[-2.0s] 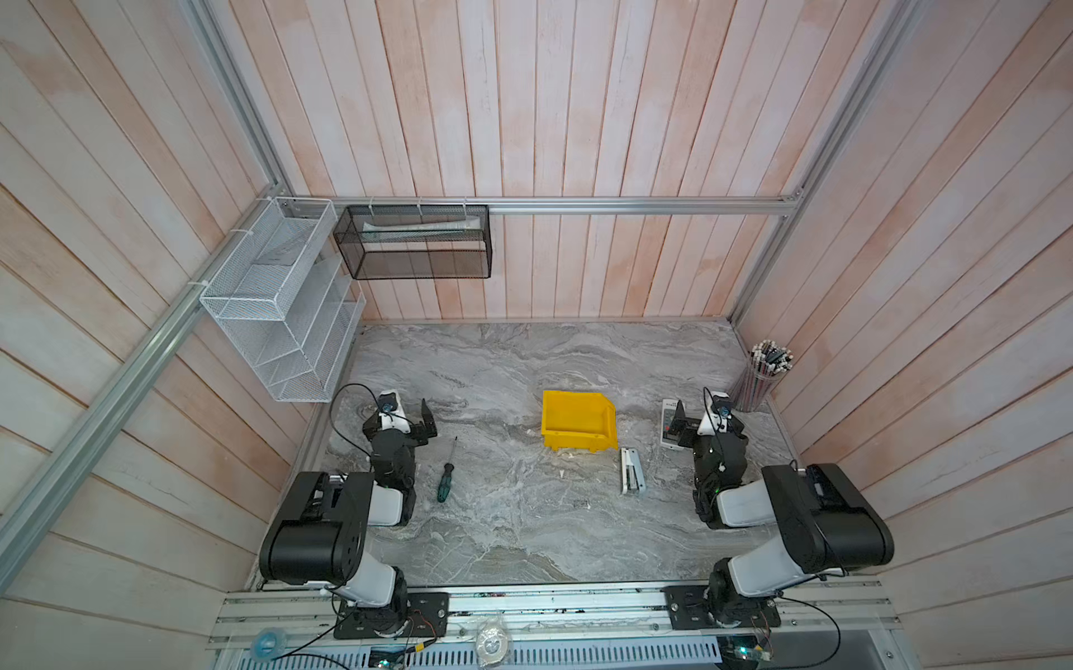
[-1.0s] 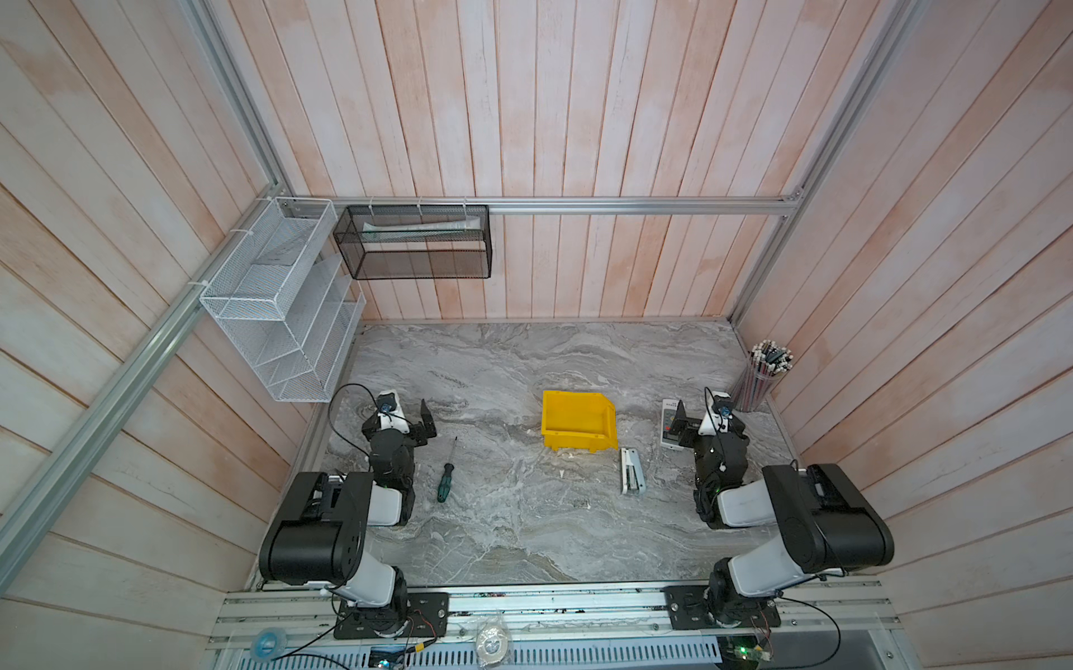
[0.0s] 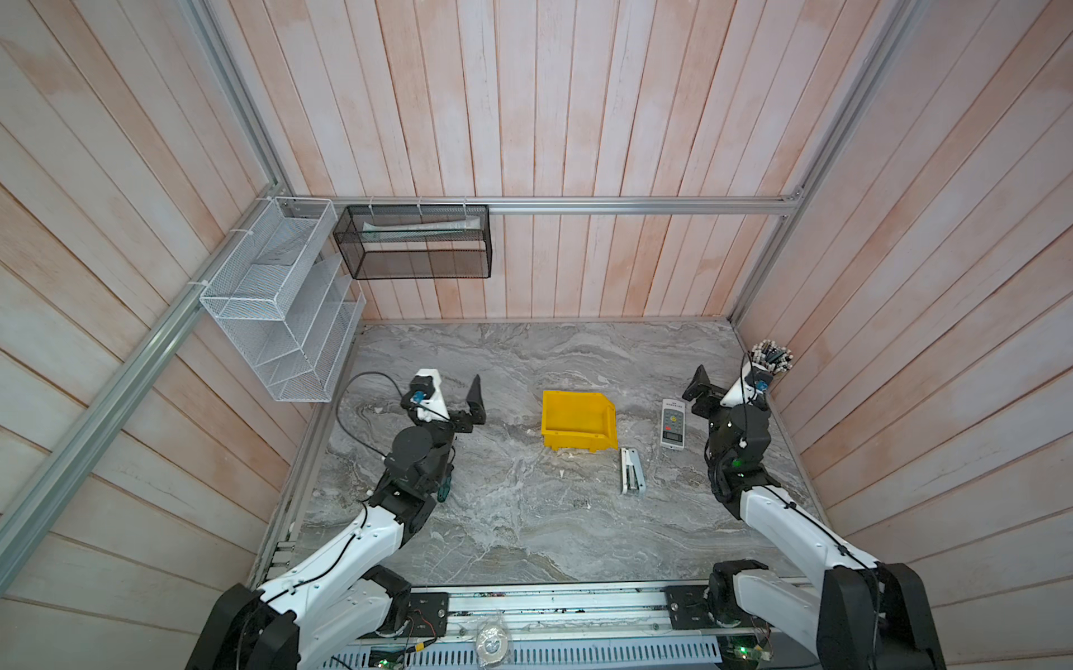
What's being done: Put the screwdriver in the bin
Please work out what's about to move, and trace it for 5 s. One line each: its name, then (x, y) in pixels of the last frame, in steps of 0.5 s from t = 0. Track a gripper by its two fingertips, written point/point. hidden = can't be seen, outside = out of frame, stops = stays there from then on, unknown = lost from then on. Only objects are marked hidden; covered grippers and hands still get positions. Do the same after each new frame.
yellow plastic bin: (578, 420) (578, 420) (572, 417) (565, 405) (557, 393) (551, 392) stops
left gripper: (421, 375)/(478, 374) (466, 402)/(518, 402) (474, 415)/(513, 418) (471, 414)/(510, 417) (460, 412)/(496, 414) (457, 417)/(490, 420) (453, 427)/(484, 430) (448, 440)/(478, 444) (450, 463)/(482, 466) (434, 478)/(462, 481) (443, 480)/(456, 481)
right gripper: (701, 363)/(751, 375) (592, 387)/(621, 384) (578, 399)/(594, 393) (578, 400)/(589, 397) (569, 389)/(579, 388) (560, 390)/(573, 388) (552, 403)/(574, 400) (545, 425)/(580, 419) (547, 430)/(582, 422) (551, 426)/(588, 420) (558, 422)/(596, 418)

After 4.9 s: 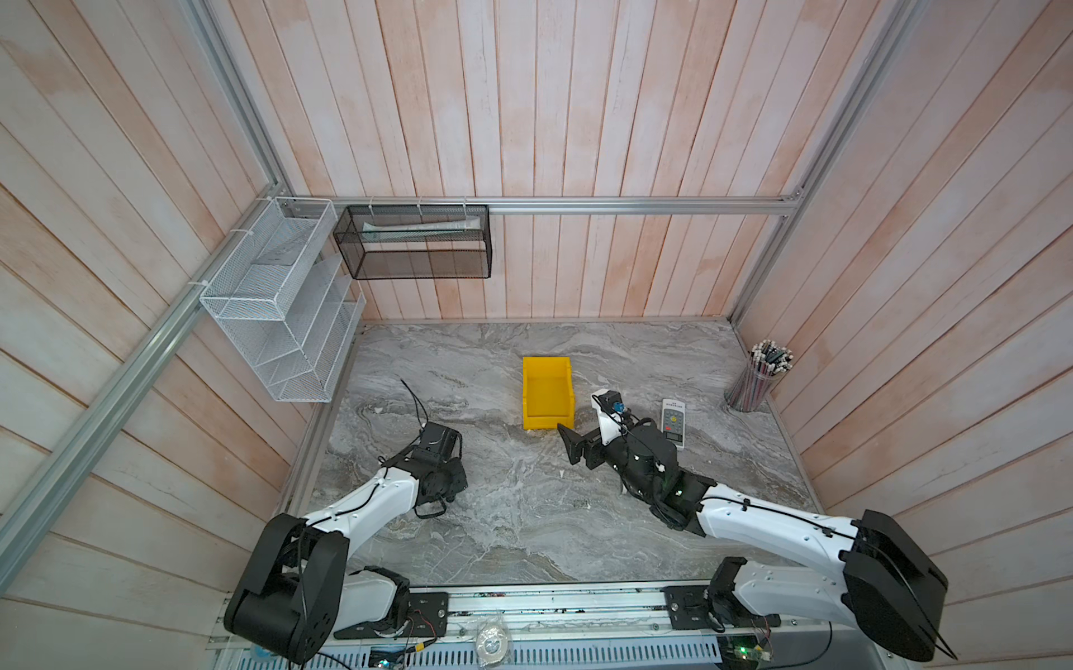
left gripper: (441, 484)/(454, 486) (455, 450)/(468, 451) (470, 417)/(481, 417) (511, 392)/(521, 394) (542, 387)/(550, 390) (547, 392)/(555, 397) (542, 394)/(550, 399) stops
right gripper: (557, 422)/(595, 419) (563, 421)/(604, 417) (570, 419)/(614, 415) (599, 409)/(644, 397) (614, 410)/(659, 404) stops

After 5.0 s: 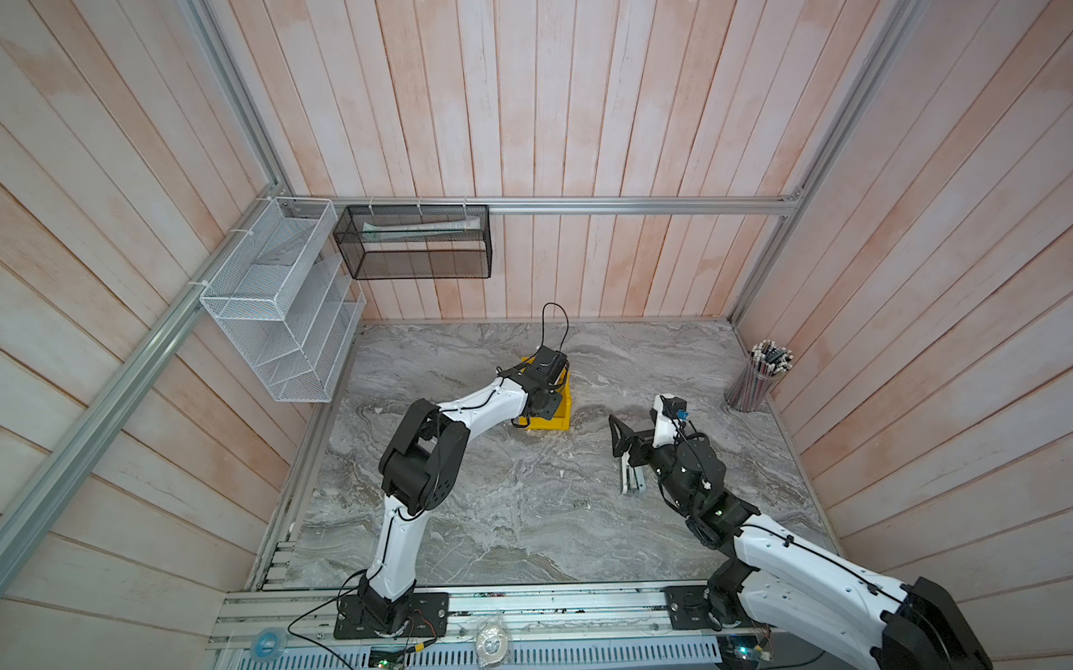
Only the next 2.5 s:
left gripper: (540, 400)/(553, 405) (535, 399)/(558, 407) (476, 368)/(513, 371) (393, 396)/(441, 383) (359, 419)/(405, 399) (375, 407)/(420, 400)
right gripper: (610, 415)/(654, 410) (610, 415)/(654, 410) (649, 397)/(691, 399) (688, 401)/(734, 414) stops

